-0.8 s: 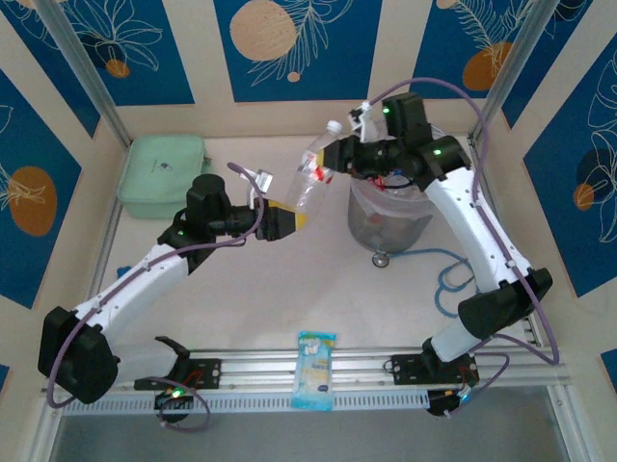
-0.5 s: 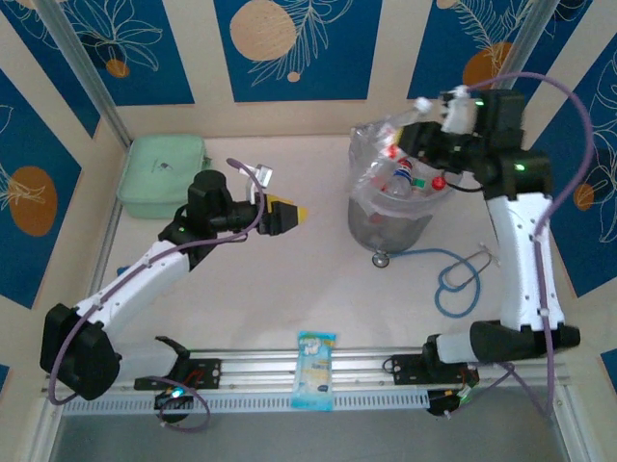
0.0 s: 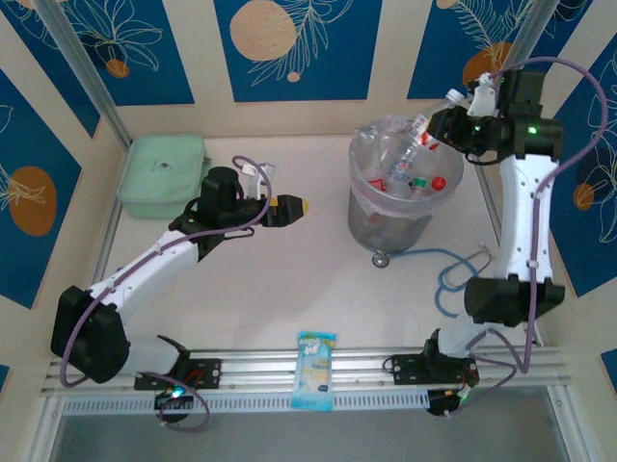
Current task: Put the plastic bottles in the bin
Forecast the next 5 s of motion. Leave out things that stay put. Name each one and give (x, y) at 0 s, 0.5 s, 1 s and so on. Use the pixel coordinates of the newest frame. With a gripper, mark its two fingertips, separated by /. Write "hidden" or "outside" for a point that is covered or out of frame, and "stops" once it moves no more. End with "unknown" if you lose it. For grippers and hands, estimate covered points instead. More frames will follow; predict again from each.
clear plastic bottle with red and white label: (418, 141) (396, 157) (402, 154) (404, 155) (406, 155) (394, 152) (363, 142) (332, 132) (326, 130) stops
grey bin with plastic liner: (400, 186) (397, 185) (400, 186) (400, 186) (400, 186) (388, 182) (359, 172) (329, 162) (323, 160) stops
robot's left gripper: (288, 205)/(307, 206) (284, 210)/(305, 210) (284, 211)/(305, 211) (284, 213)/(305, 212) (279, 215)/(302, 214) (242, 212)/(268, 206) (178, 229)/(212, 222) (156, 245)/(191, 234) (156, 240)/(191, 232) (165, 225)/(198, 220) (173, 217)/(206, 215)
robot's right gripper: (430, 128)/(440, 133) (401, 147)/(411, 150) (404, 129)/(430, 135) (406, 152)/(424, 156) (433, 145)/(464, 156) (432, 165)/(455, 183) (389, 159)/(406, 172) (359, 151)/(384, 165) (396, 204)/(431, 210) (407, 215)/(439, 224) (401, 212)/(433, 217)

